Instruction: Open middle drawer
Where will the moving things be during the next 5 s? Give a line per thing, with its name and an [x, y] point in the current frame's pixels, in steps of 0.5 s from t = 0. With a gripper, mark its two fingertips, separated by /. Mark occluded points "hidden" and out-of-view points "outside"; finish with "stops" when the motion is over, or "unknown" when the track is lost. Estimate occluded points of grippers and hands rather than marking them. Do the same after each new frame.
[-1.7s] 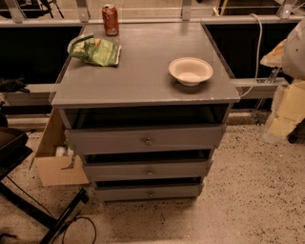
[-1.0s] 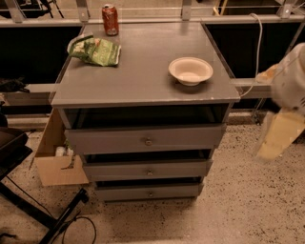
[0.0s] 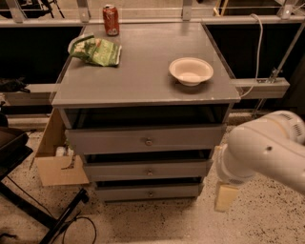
robot gripper: [218, 149]/[220, 210] [216, 158]/[217, 215] [204, 163]/[207, 218] [187, 165]/[192, 216] [172, 163]/[174, 210] [170, 160]/[171, 201] [171, 161]/[168, 197] [171, 166]/[168, 188] [173, 170]/[172, 178] [173, 172]/[172, 179] [174, 173]/[173, 180]

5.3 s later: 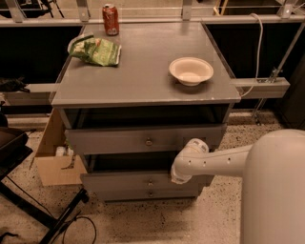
gray drawer with round knob: [148, 172] [148, 174] [148, 176] [148, 177] [148, 179] [148, 179] [149, 181] [149, 182] [148, 183] stops
robot gripper: [175, 174]/[174, 181] [176, 177]/[175, 184] [177, 179]/[176, 186] [178, 182]/[177, 188] [179, 184]/[178, 191] [179, 185]/[178, 192] [180, 187]/[179, 194] [181, 189]/[180, 196] [181, 191]/[180, 199] [181, 193]/[180, 201] [182, 193]/[181, 202]

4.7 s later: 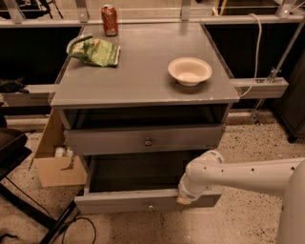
gray drawer with round knob: [148, 184] [149, 185] [149, 185] [149, 186] [149, 186] [149, 186] [149, 186] [149, 190] [149, 193] stops
robot gripper: [182, 193]/[181, 201] [182, 194]/[181, 202] [182, 194]/[181, 203] [183, 191]/[181, 208] [184, 185]/[181, 218] [185, 184]/[181, 222] [185, 192]/[182, 222] [185, 205]/[184, 216] [186, 209]/[185, 217] stops

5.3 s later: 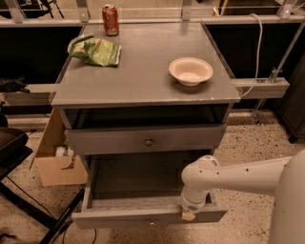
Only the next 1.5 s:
robot gripper: [188, 211]/[187, 219] [190, 205]/[190, 227] [192, 200]/[193, 235] [193, 196]/[194, 240]

